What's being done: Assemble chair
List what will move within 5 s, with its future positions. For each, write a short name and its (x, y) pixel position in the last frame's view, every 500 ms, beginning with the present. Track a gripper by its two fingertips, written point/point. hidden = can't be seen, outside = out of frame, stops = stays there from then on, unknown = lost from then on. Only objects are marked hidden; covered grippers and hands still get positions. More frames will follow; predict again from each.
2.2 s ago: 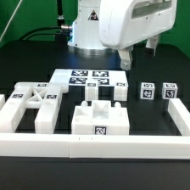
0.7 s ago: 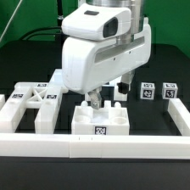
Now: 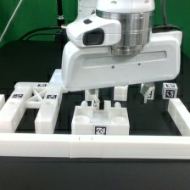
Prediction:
white chair seat: (101, 119) (101, 119) (101, 119) (98, 120) (97, 121) (115, 123) (141, 125) (148, 126) stops
gripper: (102, 108)/(136, 103) (106, 110)/(142, 110) (102, 122)/(136, 121) (112, 124)/(127, 123) (119, 123)/(121, 123) (137, 125)/(139, 125) (165, 130)/(166, 130) (172, 130)/(174, 130) (154, 128)/(174, 126) (125, 102)/(161, 99) (111, 98)/(145, 94)

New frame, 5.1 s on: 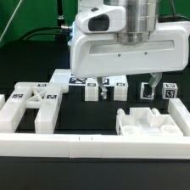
white chair leg: (121, 90) (121, 90) (121, 90) (121, 90) (121, 90) hidden hidden hidden (125, 65) (125, 68) (126, 73)
gripper: (110, 98)/(145, 94) (100, 89)/(131, 87) (102, 88)/(133, 86) (107, 86)/(137, 86) (105, 86)/(134, 85) (106, 90)/(134, 89) (105, 92)/(133, 92) (112, 92)/(126, 92) (116, 82)/(128, 81) (118, 67)/(132, 64) (114, 71)/(128, 68)

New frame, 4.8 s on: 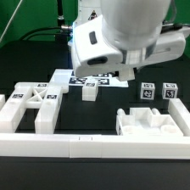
white chair leg: (126, 72) (126, 74) (127, 76) (128, 79) (147, 88) (150, 90) (167, 93) (173, 102) (175, 108) (174, 111) (174, 112)
gripper: (118, 73)/(131, 70) (111, 69)/(125, 65) (107, 71)/(123, 69) (119, 72)/(136, 70) (138, 79)/(155, 78) (141, 82)/(158, 80) (159, 83)/(176, 81) (165, 92)/(182, 91) (168, 101)/(184, 99) (167, 104)/(183, 102) (157, 96)/outside

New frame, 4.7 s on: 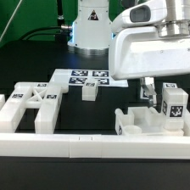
white chair seat: (148, 126) (148, 126) (148, 126) (148, 126) (148, 126) (145, 126) (143, 125) (151, 125) (156, 125) stops
white chair leg: (174, 112) (174, 112) (174, 112) (174, 112) (174, 112) (170, 112) (168, 112) (175, 113) (180, 113) stops
gripper: (165, 104)/(185, 102) (155, 92)/outside (156, 88)/outside (157, 98)/outside (153, 102)/(188, 95) (153, 101)/(185, 95) (161, 99)/(177, 97) (165, 99)/(184, 99) (174, 98)/outside (169, 96)/outside (162, 98)/outside

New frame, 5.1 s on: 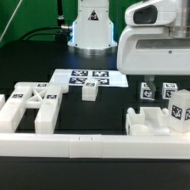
gripper: (161, 98)/outside (163, 102)/outside (170, 104)/outside (176, 102)/outside (174, 100)/outside (175, 99)/outside (181, 98)/outside (173, 96)/outside (167, 98)/outside (164, 104)/outside (165, 107)/outside

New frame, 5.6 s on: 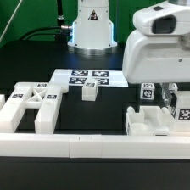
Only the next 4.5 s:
gripper: (175, 105)/outside (175, 103)/outside (176, 102)/outside (179, 102)/(188, 109) (171, 100)/outside (164, 101)/outside (162, 104)/outside (163, 106)/outside (173, 106)/outside (174, 103)/outside

